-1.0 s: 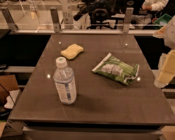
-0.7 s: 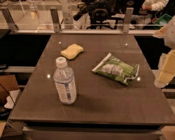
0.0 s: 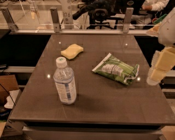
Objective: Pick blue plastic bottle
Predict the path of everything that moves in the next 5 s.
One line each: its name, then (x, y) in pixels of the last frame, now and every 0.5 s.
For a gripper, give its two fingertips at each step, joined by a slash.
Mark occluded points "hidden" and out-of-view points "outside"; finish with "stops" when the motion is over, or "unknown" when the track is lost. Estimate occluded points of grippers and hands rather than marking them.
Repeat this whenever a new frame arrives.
clear plastic bottle with blue label: (65, 83) (65, 83) (65, 83) (65, 83) (65, 83) (65, 83) (65, 83) (65, 82) (66, 74) (67, 56) (69, 34)
robot gripper: (151, 83)/(147, 33) (130, 87)/(125, 37) (109, 93)/(106, 42) (91, 98)/(91, 48) (78, 101)/(81, 54) (71, 102)/(75, 56) (61, 100)/(67, 61) (57, 89)/(64, 67) (57, 77)/(64, 61) (59, 59)/(66, 42) (61, 36)/(68, 19)

